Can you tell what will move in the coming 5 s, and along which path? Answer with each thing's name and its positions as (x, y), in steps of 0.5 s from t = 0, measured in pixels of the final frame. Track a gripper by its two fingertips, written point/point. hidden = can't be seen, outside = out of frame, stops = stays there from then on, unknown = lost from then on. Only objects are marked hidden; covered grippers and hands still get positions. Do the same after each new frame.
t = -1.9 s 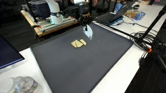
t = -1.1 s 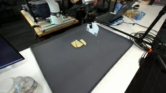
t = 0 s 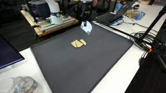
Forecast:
white cutting blade: (86, 27) (85, 27) (85, 27) (85, 26) (85, 29) (84, 31) (84, 31) (83, 32) (82, 33) (84, 32) (85, 33)
gripper: (85, 26)/(86, 26) (84, 26)/(84, 26) (86, 25)/(86, 25) (84, 25)/(85, 25) (84, 28)/(84, 28) (84, 30)/(85, 30) (84, 30)/(84, 30) (82, 31)/(83, 31) (82, 32)/(82, 32) (84, 31)/(84, 31) (87, 32)/(87, 32)

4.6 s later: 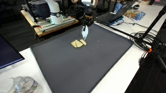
white cutting blade: (85, 32) (85, 33) (86, 34) (82, 33) (79, 32) (76, 31) (75, 31) (73, 34) (75, 37) stops
gripper: (85, 31)/(85, 31) (87, 32)/(87, 32) (85, 32)/(86, 32) (84, 30)/(84, 30) (78, 30)/(79, 30) (76, 29)/(77, 29) (76, 30)/(76, 30) (75, 32)/(75, 33) (76, 36)/(76, 36) stops

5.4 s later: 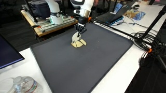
white cutting blade: (76, 37) (76, 39) (76, 40) (75, 41) (74, 42) (72, 43) (73, 43) (76, 40) (76, 40) (76, 40) (75, 42)
gripper: (78, 37)/(78, 37) (77, 38)/(78, 38) (77, 39)/(78, 39) (77, 40)/(78, 40) (76, 41)/(76, 41) (74, 42)/(74, 43) (75, 42)/(75, 42) (77, 39)/(78, 39) (78, 38)/(78, 38) (78, 39)/(78, 39) (77, 40)/(77, 40)

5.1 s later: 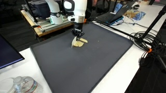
white cutting blade: (74, 42) (71, 45) (69, 47) (71, 46) (71, 46) (71, 47) (70, 47) (72, 45) (75, 40) (77, 36) (78, 33)
small potato wedge: (76, 45) (74, 48) (72, 50) (73, 49) (73, 49) (73, 49) (73, 49) (74, 48) (75, 47) stops
gripper: (76, 41)/(77, 41) (74, 44)/(74, 44) (71, 46)/(71, 46) (73, 45)/(74, 45) (75, 42)/(75, 42) (74, 43)/(74, 43) (72, 45)/(72, 46) (73, 43)/(74, 43) (77, 37)/(77, 38) (77, 35)/(78, 35) (80, 31)/(80, 31)

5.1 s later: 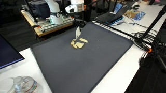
white cutting blade: (78, 33) (76, 34) (75, 33) (75, 33) (74, 35) (71, 38) (70, 38) (68, 37) (73, 35) (79, 34) (84, 33)
gripper: (80, 31)/(80, 31) (78, 32)/(79, 32) (77, 32)/(77, 32) (78, 31)/(78, 31) (76, 33)/(77, 33) (73, 37)/(73, 37) (72, 36)/(73, 36) (70, 36)/(70, 36) (74, 34)/(75, 35) (79, 33)/(80, 33) (84, 32)/(84, 32)

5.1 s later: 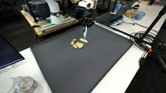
white cutting blade: (85, 32) (89, 31) (91, 29) (91, 26) (86, 26) (82, 26) (75, 25) (69, 27) (63, 32) (63, 35) (63, 41)
gripper: (85, 32)/(85, 32) (88, 30)/(88, 30) (90, 29)/(90, 29) (90, 27)/(90, 27) (85, 26)/(86, 26) (81, 26)/(82, 26) (76, 25)/(77, 25) (71, 27)/(71, 27) (66, 32)/(67, 32) (65, 34)/(66, 34) (65, 39)/(66, 39)

